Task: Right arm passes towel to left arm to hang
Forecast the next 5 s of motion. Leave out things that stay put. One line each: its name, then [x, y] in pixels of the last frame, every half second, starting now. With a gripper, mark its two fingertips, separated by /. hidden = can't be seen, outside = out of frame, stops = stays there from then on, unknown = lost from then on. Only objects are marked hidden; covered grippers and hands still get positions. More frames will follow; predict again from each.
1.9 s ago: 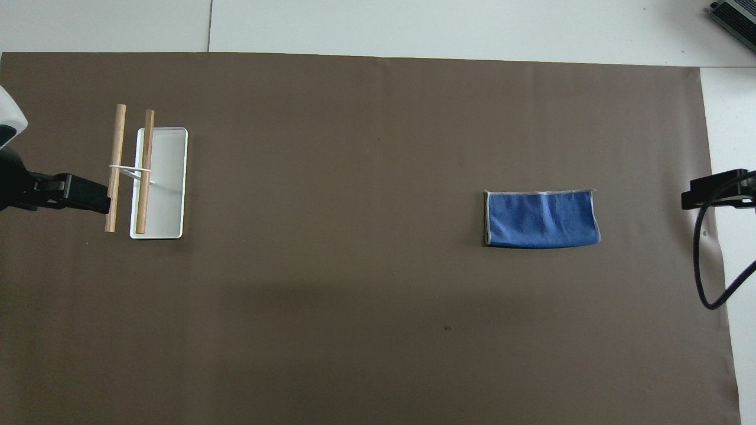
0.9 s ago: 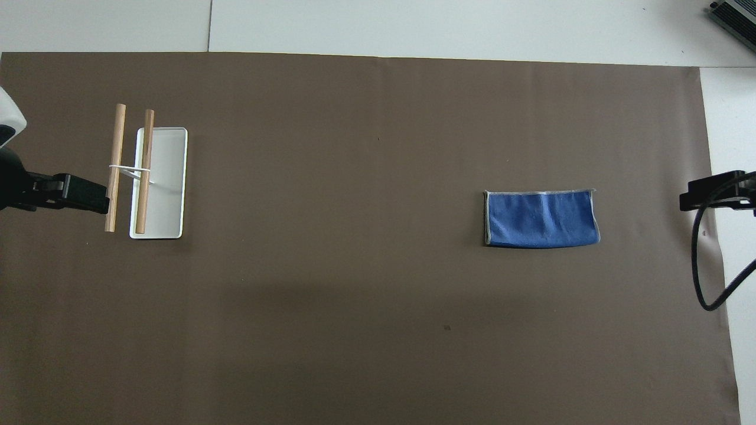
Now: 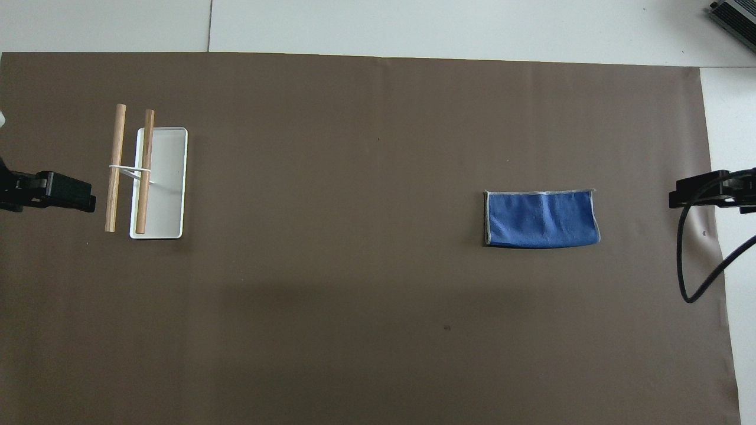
blue towel: [541, 220] [541, 220] [541, 220] [540, 220] [540, 218] [537, 209] [524, 185] [463, 155] [404, 147] [356, 151] [359, 155]
robot's left gripper: [88, 203]/[20, 204] [88, 203]/[19, 204] [88, 203]/[19, 204] [88, 203]/[19, 204] [88, 203]/[19, 204] [88, 203]/[19, 204] [89, 204]/[21, 204] [131, 194]/[70, 194] [225, 165]/[180, 190] [288, 145]/[259, 188] [341, 141]/[329, 194]
robot's right gripper: [741, 206]/[675, 201] [644, 197]/[593, 195] [582, 203]/[539, 203] [552, 207]/[513, 209] [553, 205]/[520, 208] [538, 205]/[537, 205] [534, 172]/[532, 172] [478, 143]/[477, 142] [415, 130]/[415, 129] [373, 138]/[372, 136] [374, 140]/[373, 138]

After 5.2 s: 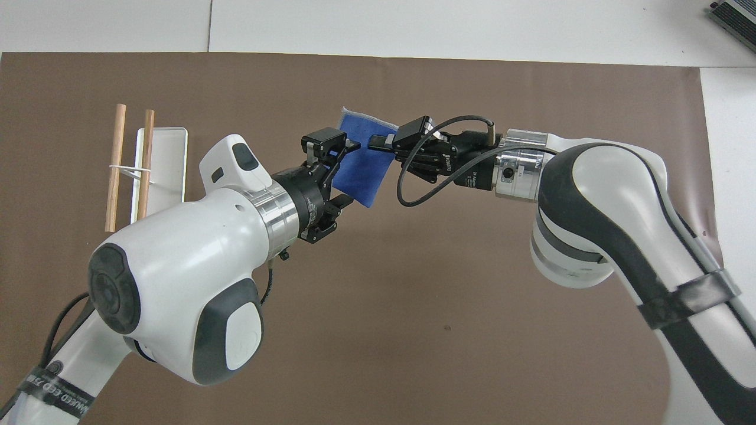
blue towel: [361, 157] [361, 155] [355, 155] [308, 166] [243, 152] [161, 149] [133, 160] [126, 164] [126, 165] [133, 165] [138, 165]
robot's left gripper: [353, 142]/[347, 194] [346, 153]/[346, 159] [338, 150]/[338, 151] [299, 129]/[299, 131] [222, 121]/[222, 122] [128, 120]/[128, 122] [74, 138]/[74, 139] [63, 157]/[64, 158] [39, 149]/[56, 168] [10, 124]/[51, 169] [52, 105]/[79, 157]
robot's right gripper: [371, 144]/[371, 142] [371, 144]/[370, 142] [375, 148]/[372, 139] [447, 170]/[411, 157] [548, 176]/[498, 169] [638, 178]/[578, 167] [696, 186]/[633, 173] outside/[698, 191] outside/[693, 198] [744, 213]/[678, 204] [744, 212]/[678, 203]

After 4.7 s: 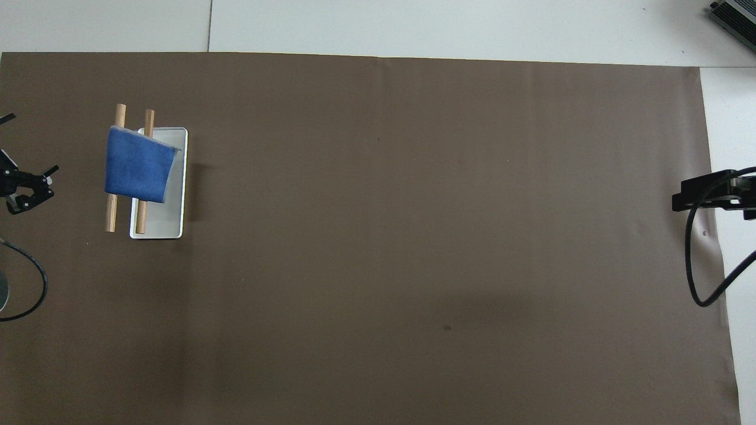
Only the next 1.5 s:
robot's left gripper: [6, 116]/[48, 164] [116, 100]/[123, 152] [150, 97]/[112, 133] [77, 121]/[10, 127]

